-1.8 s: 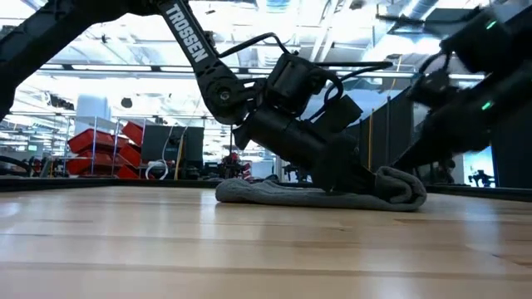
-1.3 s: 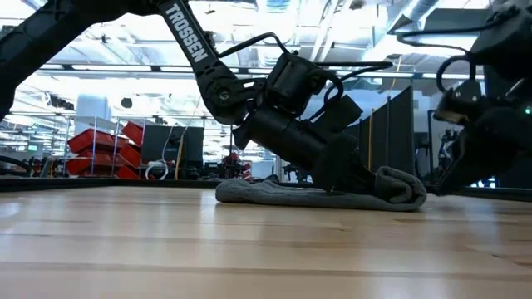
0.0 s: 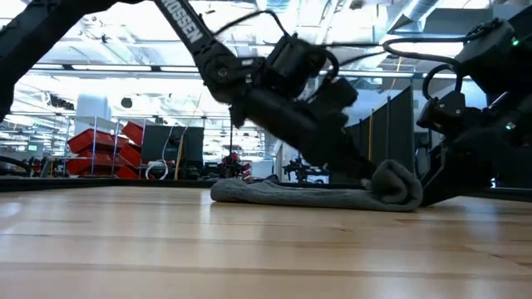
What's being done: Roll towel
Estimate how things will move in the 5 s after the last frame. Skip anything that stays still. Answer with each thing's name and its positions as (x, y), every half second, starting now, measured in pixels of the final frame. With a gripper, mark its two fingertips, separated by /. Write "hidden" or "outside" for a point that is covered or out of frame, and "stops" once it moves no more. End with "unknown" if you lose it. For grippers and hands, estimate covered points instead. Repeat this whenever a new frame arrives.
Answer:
grey towel: (327, 191) (327, 191) (320, 191) (332, 191) (317, 188) (304, 188) (298, 188) (293, 187) (293, 187) (295, 187) (301, 187)
left gripper: (387, 180)/(382, 177) (384, 175)/(379, 173) (379, 194)/(373, 190) (387, 197)/(381, 193) (381, 194)/(375, 190) (365, 194)/(359, 191) (354, 194)/(348, 191) (334, 183)/(328, 181) (329, 174)/(324, 173) (340, 189)/(336, 187) (331, 196)/(327, 193)
right gripper: (410, 203)/(418, 206) (410, 203)/(418, 206) (410, 203)/(417, 206) (403, 195)/(412, 199) (377, 180)/(385, 186) (359, 184)/(367, 189) (349, 187)/(356, 192) (342, 186)/(349, 191) (340, 185)/(347, 191) (343, 185)/(350, 189) (351, 178)/(357, 182)

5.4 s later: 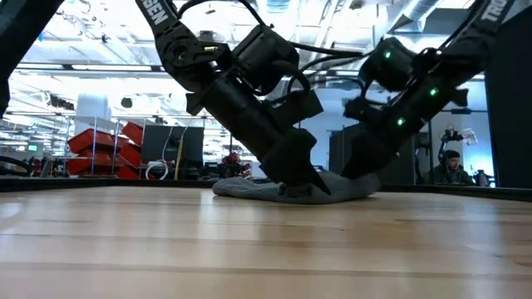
grey towel: (299, 189) (301, 189) (306, 188) (306, 188) (308, 187) (313, 187) (320, 188) (322, 188) (313, 186) (306, 186) (305, 185)
left gripper: (331, 195)/(327, 193) (325, 193)/(320, 191) (325, 161)/(320, 161) (334, 179)/(327, 179) (328, 181)/(316, 183) (343, 183)/(322, 188) (362, 184)/(337, 190) (364, 184)/(339, 190) (354, 182)/(331, 186) (352, 170)/(338, 172) (346, 179)/(333, 180)
right gripper: (338, 178)/(345, 181) (336, 183)/(344, 185) (341, 183)/(349, 186) (345, 177)/(353, 180) (368, 163)/(374, 167) (379, 194)/(387, 198) (381, 199)/(391, 203) (387, 200)/(396, 204) (370, 190)/(376, 195) (362, 182)/(369, 186) (359, 177)/(365, 181)

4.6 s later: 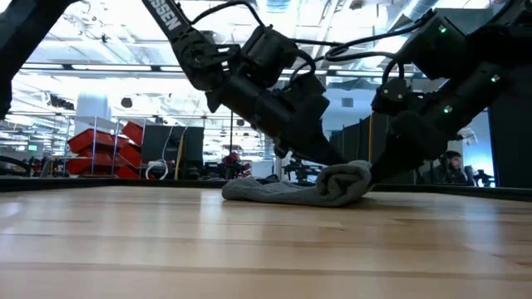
grey towel: (305, 186) (305, 185) (305, 183) (315, 186) (335, 186) (336, 184) (321, 183) (310, 180) (303, 180) (263, 184) (251, 182)
left gripper: (352, 167)/(340, 169) (344, 182)/(332, 183) (341, 188)/(328, 189) (349, 189)/(334, 191) (371, 185)/(354, 188) (371, 174)/(358, 176) (354, 191)/(345, 190) (341, 189)/(332, 189) (320, 186)/(312, 184) (284, 164)/(277, 164) (262, 164)/(255, 165)
right gripper: (362, 180)/(368, 184) (358, 176)/(364, 180) (359, 177)/(365, 182) (389, 196)/(394, 201) (381, 193)/(390, 199) (380, 178)/(391, 185) (365, 178)/(373, 184) (348, 169)/(355, 174) (340, 161)/(345, 166) (302, 178)/(308, 183) (279, 172)/(285, 177)

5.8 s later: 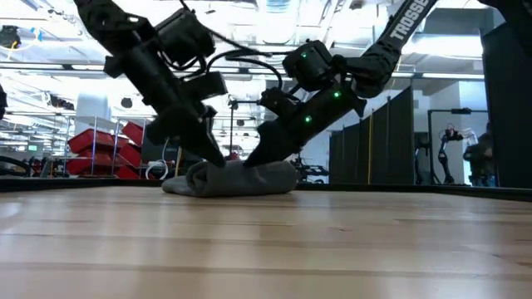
grey towel: (233, 179) (238, 179) (239, 179) (248, 180) (259, 182) (267, 182) (275, 183) (271, 183) (264, 182) (267, 185) (262, 183)
left gripper: (226, 164)/(220, 166) (225, 145)/(220, 147) (207, 166)/(199, 167) (207, 185)/(198, 185) (241, 179)/(227, 181) (245, 181)/(233, 182) (240, 186)/(230, 186) (241, 187)/(231, 186) (241, 187)/(232, 186) (241, 187)/(232, 186) (238, 184)/(229, 183)
right gripper: (243, 164)/(249, 167) (247, 164)/(253, 167) (264, 181)/(271, 185) (298, 194)/(304, 197) (317, 196)/(324, 199) (325, 197)/(332, 200) (332, 198)/(338, 201) (320, 186)/(326, 189) (303, 168)/(309, 172) (307, 169)/(313, 173) (293, 176)/(300, 180)

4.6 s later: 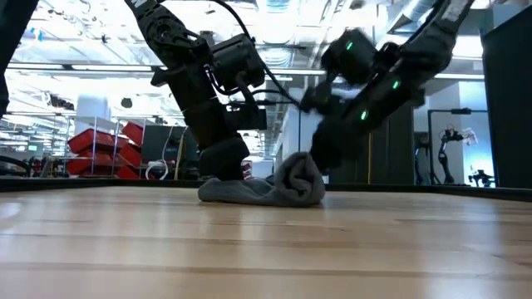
grey towel: (268, 185) (261, 183) (266, 180) (260, 183) (256, 188) (254, 189) (255, 189) (258, 188) stops
left gripper: (241, 187)/(232, 186) (237, 184)/(229, 183) (254, 155)/(247, 154) (293, 144)/(288, 145) (282, 183)/(274, 184) (283, 183)/(275, 184) (283, 183)/(275, 184) (283, 182)/(276, 183) (284, 182)/(277, 183) (285, 154)/(279, 155) (257, 168)/(250, 168)
right gripper: (308, 170)/(315, 174) (289, 178)/(297, 182) (290, 178)/(298, 182) (290, 179)/(297, 183) (283, 179)/(291, 183) (275, 175)/(283, 179) (277, 172)/(284, 175) (283, 154)/(288, 155) (279, 174)/(287, 179) (316, 174)/(323, 178) (332, 173)/(340, 177)

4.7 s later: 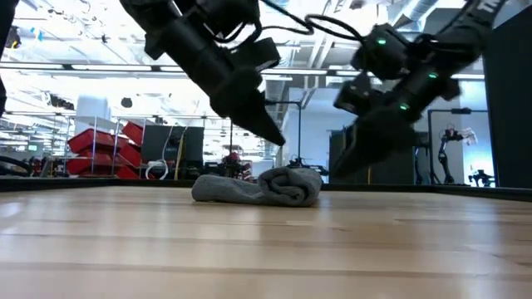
grey towel: (260, 188) (260, 188) (287, 189) (310, 189) (319, 188) (321, 187) stops
left gripper: (285, 143)/(280, 145) (239, 184)/(230, 184) (263, 182)/(256, 181) (276, 185)/(268, 185) (276, 190)/(267, 190) stops
right gripper: (331, 174)/(338, 178) (333, 173)/(342, 177) (298, 167)/(304, 170) (279, 174)/(285, 176) (288, 186)/(295, 188) (292, 186)/(300, 187) (291, 185)/(298, 187) (290, 185)/(298, 186) (297, 182)/(304, 184) (298, 174)/(304, 176) (304, 176)/(311, 177)

